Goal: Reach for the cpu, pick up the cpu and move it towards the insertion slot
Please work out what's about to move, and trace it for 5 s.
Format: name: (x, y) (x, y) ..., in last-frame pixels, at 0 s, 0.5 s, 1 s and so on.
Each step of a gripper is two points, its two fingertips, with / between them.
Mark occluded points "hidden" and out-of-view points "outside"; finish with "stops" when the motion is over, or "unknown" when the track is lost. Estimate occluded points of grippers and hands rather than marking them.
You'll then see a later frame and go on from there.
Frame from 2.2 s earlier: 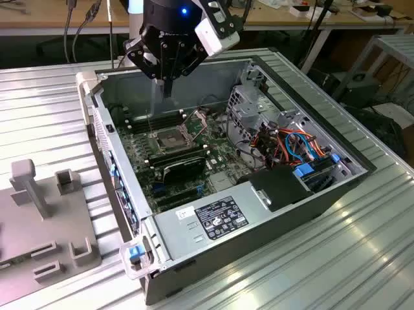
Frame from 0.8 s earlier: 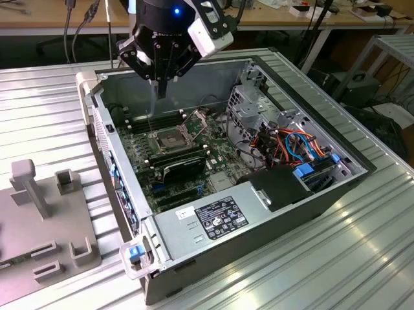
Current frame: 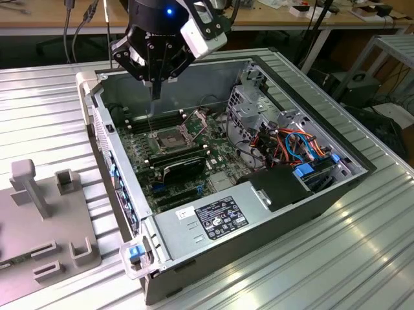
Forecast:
gripper: (154, 96)/(153, 96) (149, 96)/(148, 96) (142, 98)/(141, 98) (138, 99)/(137, 99) (133, 102)/(132, 102) (133, 102)/(132, 102) (131, 98)/(131, 98) (121, 100)/(120, 100) (106, 102)/(106, 102) (98, 103)/(97, 104) (90, 105)/(89, 105)

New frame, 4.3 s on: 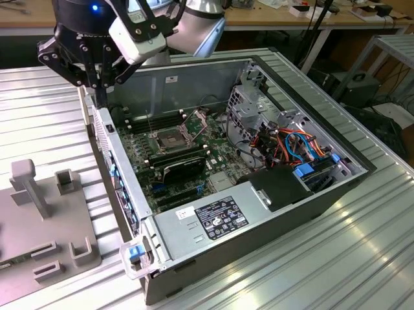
gripper: (101, 103)/(100, 103) (93, 104)/(92, 104) (85, 106)/(85, 106) (78, 107)/(77, 107) (72, 108)/(71, 108) (65, 109)/(65, 109) (58, 110)/(58, 110) (45, 113)/(44, 113) (34, 116)/(34, 116) (23, 118)/(23, 118) (14, 119)/(13, 119)

